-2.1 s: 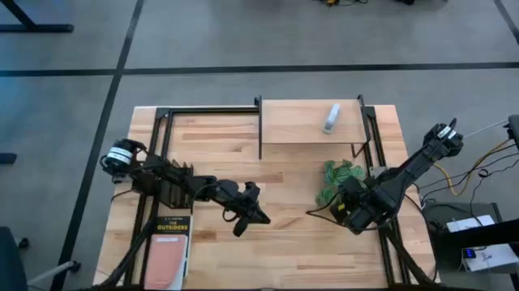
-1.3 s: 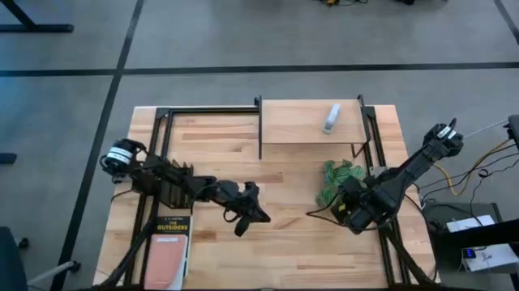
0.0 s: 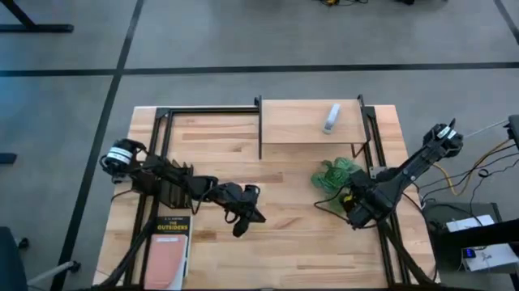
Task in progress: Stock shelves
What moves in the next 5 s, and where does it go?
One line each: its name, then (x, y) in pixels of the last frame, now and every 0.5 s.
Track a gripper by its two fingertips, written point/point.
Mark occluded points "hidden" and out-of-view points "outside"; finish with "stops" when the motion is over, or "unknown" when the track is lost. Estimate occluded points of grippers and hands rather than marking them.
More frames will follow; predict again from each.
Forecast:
green leafy potted plant: (337, 184) (337, 184) (337, 183) (337, 183) (337, 183) (337, 183) (337, 183) (337, 183) (337, 183) (337, 184) (327, 183)
left gripper: (266, 220)/(264, 221) (266, 220)/(265, 222) (266, 220)/(265, 222) (266, 220)/(265, 222) (266, 220)/(265, 222) (266, 220)/(265, 222) (266, 220)/(265, 222) (268, 216)/(268, 218) (272, 209)/(272, 211) (273, 203)/(273, 205) (270, 206)/(270, 208)
right gripper: (347, 182)/(338, 191) (346, 182)/(337, 190) (345, 182)/(335, 190) (345, 182)/(334, 190) (344, 181)/(332, 188) (343, 180)/(332, 188) (344, 180)/(333, 188) (343, 180)/(336, 188) (342, 180)/(339, 187) (341, 180)/(338, 187) (330, 181)/(329, 187)

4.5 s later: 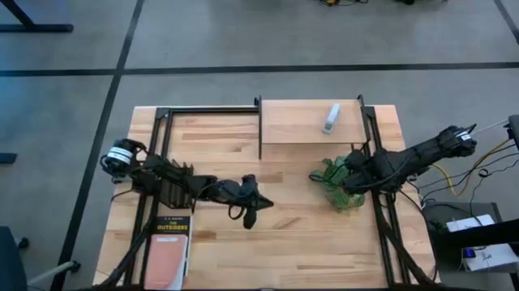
green leafy potted plant: (337, 184) (327, 183) (316, 182) (311, 182) (311, 182) (309, 181) (308, 181) (306, 180) (303, 178) stops
left gripper: (273, 203)/(273, 205) (270, 206)/(270, 208) (267, 208)/(267, 211) (265, 203)/(265, 205) (264, 197)/(264, 199) (264, 194)/(264, 197) (264, 192)/(264, 196) (265, 188)/(266, 194) (266, 184)/(268, 193) (267, 181)/(270, 191) (268, 179)/(272, 188)
right gripper: (341, 180)/(338, 187) (330, 181)/(329, 187) (320, 182)/(320, 188) (315, 181)/(315, 188) (313, 180)/(312, 186) (311, 179)/(310, 186) (311, 179)/(310, 186) (309, 179)/(308, 186) (306, 179)/(305, 185) stops

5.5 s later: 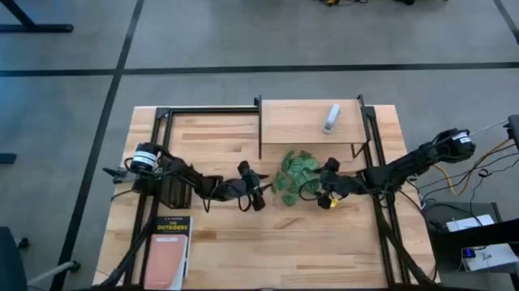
green leafy potted plant: (297, 177) (291, 175) (292, 175) (289, 173) (286, 175) (284, 179) (286, 185) (288, 189) (289, 191) (281, 188) (277, 189)
left gripper: (269, 175)/(272, 184) (269, 175)/(272, 184) (269, 175)/(272, 183) (269, 172)/(272, 180) (271, 173)/(273, 181) (271, 176)/(273, 184) (268, 179)/(269, 186) (266, 182)/(266, 192) (256, 188)/(259, 200) (251, 195)/(253, 205) (264, 196)/(265, 206)
right gripper: (300, 178)/(298, 184) (294, 179)/(294, 186) (295, 177)/(294, 183) (291, 176)/(290, 183) (284, 178)/(283, 184) (282, 181)/(281, 187) (285, 186)/(283, 193) (288, 190)/(287, 196) (290, 191)/(289, 197) (283, 190)/(282, 196) (280, 191)/(280, 197)

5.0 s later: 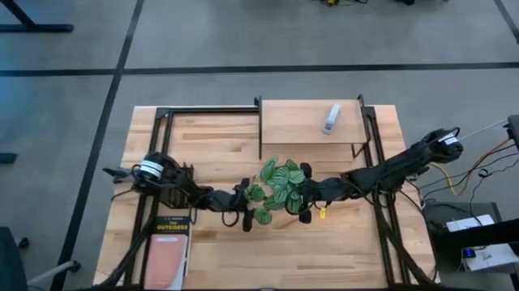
green leafy potted plant: (277, 189) (276, 191) (275, 195) (274, 199) (273, 199) (276, 199) (277, 200) (279, 199) (285, 199) (296, 190) (302, 177)
left gripper: (264, 196)/(265, 206) (269, 191)/(270, 202) (271, 188)/(272, 200) (275, 193)/(275, 204) (278, 194)/(277, 205) (282, 197)/(280, 206) (283, 198)/(281, 205) (285, 199)/(284, 205) (290, 198)/(290, 205) (300, 189)/(301, 195) (307, 175)/(309, 180)
right gripper: (280, 191)/(280, 197) (279, 192)/(279, 199) (279, 195)/(279, 201) (278, 198)/(279, 205) (277, 198)/(278, 205) (277, 198)/(277, 205) (277, 197)/(278, 205) (286, 193)/(287, 206) (305, 189)/(304, 203) (322, 180)/(319, 195) (324, 178)/(320, 192)

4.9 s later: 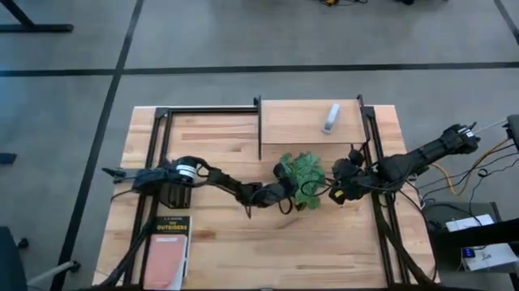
green leafy potted plant: (302, 180) (301, 162) (302, 163) (303, 164) (305, 165) (304, 166) (304, 165) (304, 164) (304, 163) stops
left gripper: (307, 178)/(310, 184) (303, 162)/(307, 167) (304, 162)/(307, 167) (305, 163)/(308, 168) (305, 165)/(308, 169) (302, 166)/(306, 173) (298, 166)/(302, 175) (289, 174)/(293, 184) (278, 185)/(283, 195) (251, 184)/(256, 196) (249, 181)/(256, 196)
right gripper: (324, 178)/(320, 192) (323, 178)/(319, 192) (318, 174)/(312, 187) (314, 172)/(307, 185) (312, 173)/(306, 185) (311, 174)/(304, 186) (309, 178)/(300, 187) (309, 176)/(300, 184) (311, 173)/(300, 180) (309, 171)/(298, 178) (306, 161)/(295, 167)

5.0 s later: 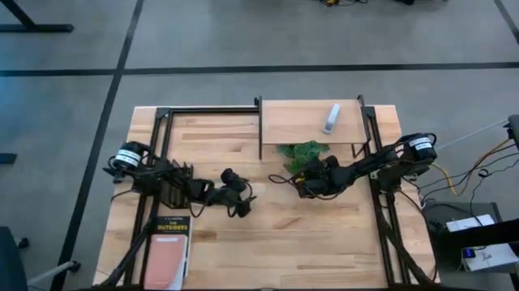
green leafy potted plant: (302, 160) (296, 158) (295, 158) (295, 159) (295, 159) (295, 156) (295, 155) stops
right gripper: (306, 161)/(295, 167) (305, 158)/(295, 164) (307, 157)/(297, 165) (309, 157)/(300, 166) (310, 159)/(303, 168) (304, 154)/(295, 162) (303, 151)/(294, 158) (304, 149)/(294, 155) (304, 147)/(294, 153) stops

